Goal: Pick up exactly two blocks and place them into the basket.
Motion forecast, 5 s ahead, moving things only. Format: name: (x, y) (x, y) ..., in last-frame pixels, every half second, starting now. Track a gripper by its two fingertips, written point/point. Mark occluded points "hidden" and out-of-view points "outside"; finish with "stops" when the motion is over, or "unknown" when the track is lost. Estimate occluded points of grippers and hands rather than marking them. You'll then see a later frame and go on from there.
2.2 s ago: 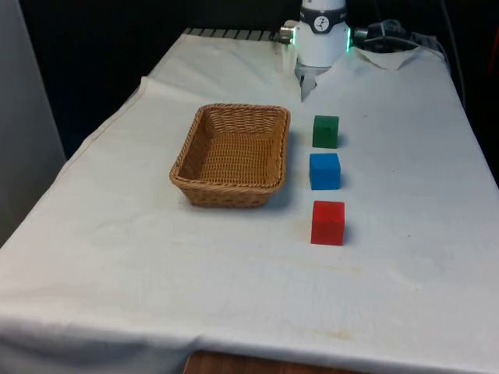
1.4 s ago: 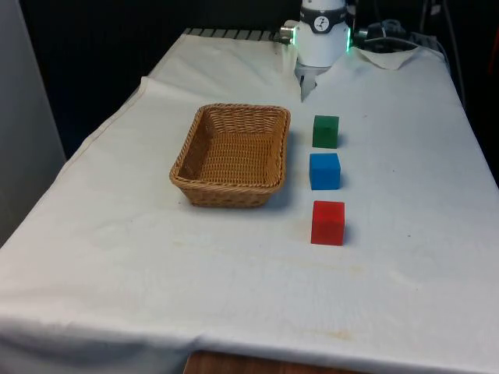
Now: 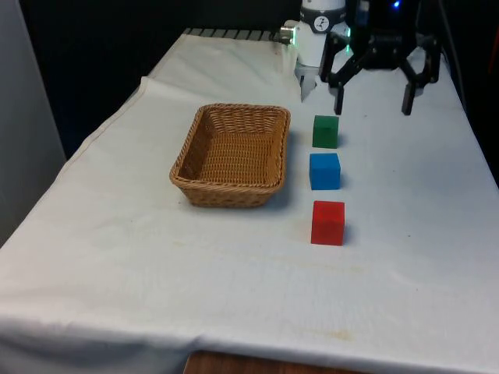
red block: (327, 223) (327, 223) (327, 223) (327, 223) (327, 223) (327, 223) (327, 223) (327, 223) (330, 222) (329, 196) (319, 161)
black two-finger gripper: (338, 114)/(406, 115) (307, 162)/(373, 163) (305, 186)/(369, 189) (292, 225)/(355, 228) (297, 217)/(359, 217) (301, 219)/(359, 218) (304, 226)/(356, 225) (307, 233)/(354, 232) (311, 235)/(350, 234) (310, 210)/(348, 208) (300, 173)/(338, 171)

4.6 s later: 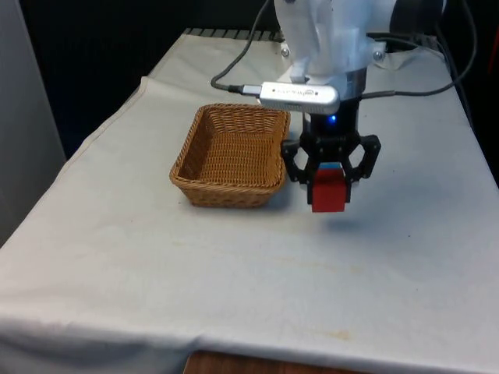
red block: (329, 190) (317, 153) (293, 150) (269, 147) (246, 144) (245, 163) (246, 168) stops
black two-finger gripper: (310, 203)/(348, 202) (298, 166)/(336, 164) (275, 162)/(312, 161) (252, 158)/(287, 158) (228, 154)/(263, 155) (220, 161)/(261, 164) (213, 159)/(265, 161) (215, 139)/(270, 139) (222, 117)/(280, 115) (235, 109)/(293, 109) (246, 108)/(304, 109)

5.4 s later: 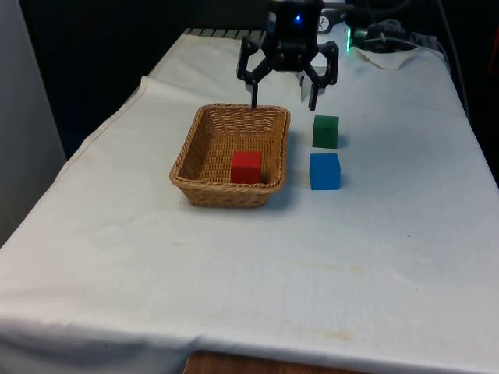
black two-finger gripper: (253, 108)/(312, 110) (259, 107)/(317, 110) (271, 105)/(329, 110) (289, 115)/(345, 119) (305, 129)/(360, 133) (311, 140)/(366, 144) (313, 151)/(365, 156) (314, 161)/(364, 168) (315, 165)/(364, 169) (316, 166)/(365, 165) (317, 166)/(366, 161)

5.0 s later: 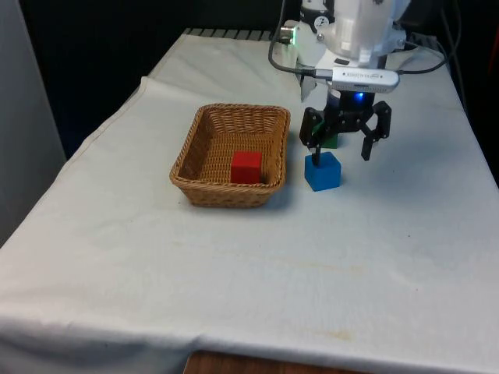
blue block: (323, 171) (322, 171) (307, 172) (304, 172) (304, 172) (304, 171) (305, 171) (307, 171) (314, 168) (317, 161) (319, 135)
black two-finger gripper: (317, 166)/(366, 161) (313, 169)/(360, 162) (296, 175)/(341, 168) (291, 177)/(335, 169) (291, 176)/(334, 169) (292, 175)/(335, 166) (295, 173)/(338, 163) (298, 172)/(341, 162) (305, 173)/(335, 168) (309, 166)/(338, 160) (311, 141)/(342, 136)

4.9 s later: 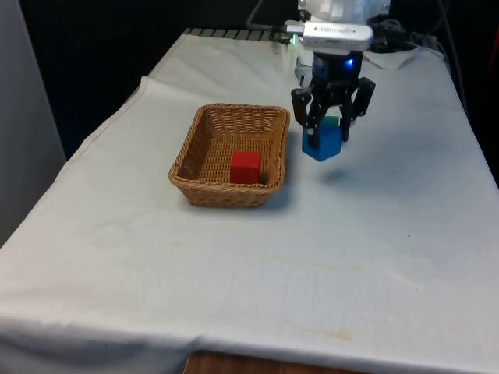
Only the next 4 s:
blue block: (321, 140) (312, 115) (300, 100) (285, 93) (269, 109) (255, 125) (243, 138) (240, 141) (239, 141)
black two-finger gripper: (313, 146)/(344, 141) (302, 120)/(335, 115) (288, 106)/(322, 101) (272, 99)/(306, 94) (256, 114)/(288, 110) (240, 128)/(274, 125) (225, 136)/(263, 134) (224, 127)/(268, 125) (226, 113)/(277, 111)

